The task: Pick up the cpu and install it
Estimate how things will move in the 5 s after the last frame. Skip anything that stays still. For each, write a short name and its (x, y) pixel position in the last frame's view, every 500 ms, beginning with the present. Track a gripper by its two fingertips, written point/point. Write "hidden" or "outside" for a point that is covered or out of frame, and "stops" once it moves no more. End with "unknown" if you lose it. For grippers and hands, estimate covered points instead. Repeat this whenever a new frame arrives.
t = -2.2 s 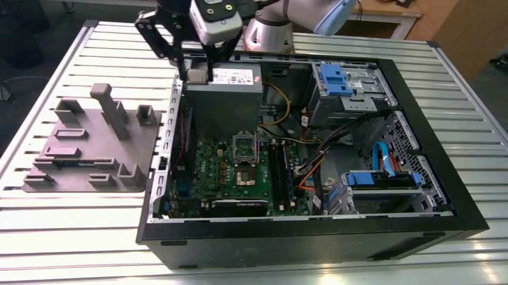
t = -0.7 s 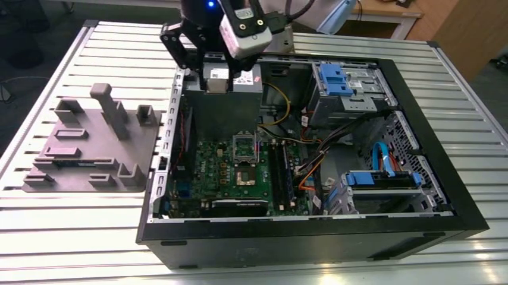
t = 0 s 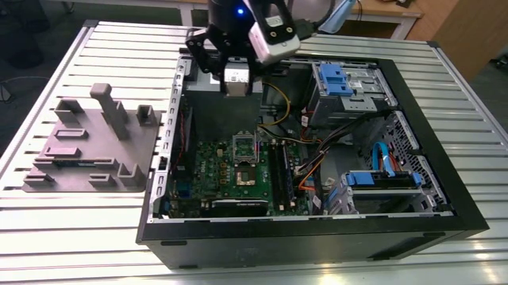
square silver CPU chip: (236, 89) (249, 91) (257, 92) (257, 92) (257, 92) (257, 93) (258, 96) (258, 98) (258, 104) (257, 112) (257, 115)
gripper: (250, 94)/(227, 93) (264, 95)/(241, 95) (271, 96)/(248, 96) (271, 96)/(248, 96) (271, 96)/(248, 96) (271, 97)/(248, 96) (271, 100)/(249, 100) (271, 102)/(249, 102) (271, 108)/(248, 109) (271, 117)/(248, 117) (271, 125)/(249, 126)

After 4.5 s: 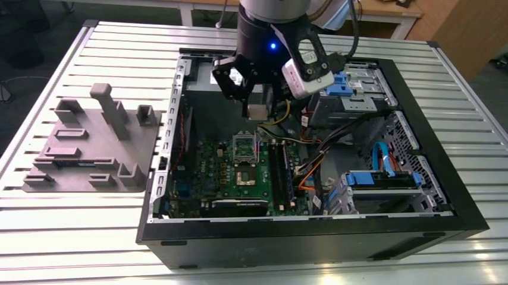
square silver CPU chip: (257, 112) (257, 115) (257, 119) (257, 122) (257, 125) (256, 128) (256, 132) (255, 134) (255, 136) (254, 138) (254, 140)
gripper: (271, 117)/(248, 117) (271, 125)/(249, 126) (271, 128)/(248, 129) (271, 129)/(249, 129) (271, 129)/(248, 129) (271, 132)/(248, 132) (270, 135)/(248, 135) (269, 139)/(248, 139) (268, 140)/(247, 141) stops

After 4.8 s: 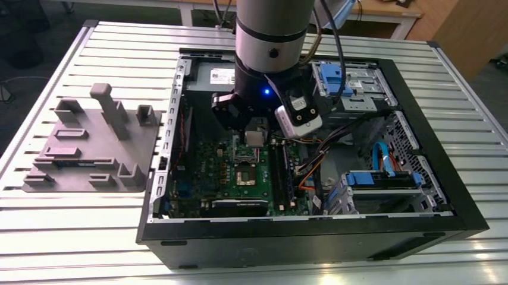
square silver CPU chip: (254, 139) (253, 142) (253, 146) (252, 150) (252, 153) (252, 156) (252, 159) (251, 161) (250, 164) (249, 167) (248, 170)
gripper: (268, 143)/(247, 143) (268, 146)/(246, 146) (267, 151)/(246, 151) (267, 153)/(246, 154) (267, 157)/(246, 157) (267, 160)/(246, 160) (267, 163)/(246, 163) (264, 165)/(244, 165) (262, 168)/(242, 168) (262, 171)/(242, 172) (261, 173)/(242, 173)

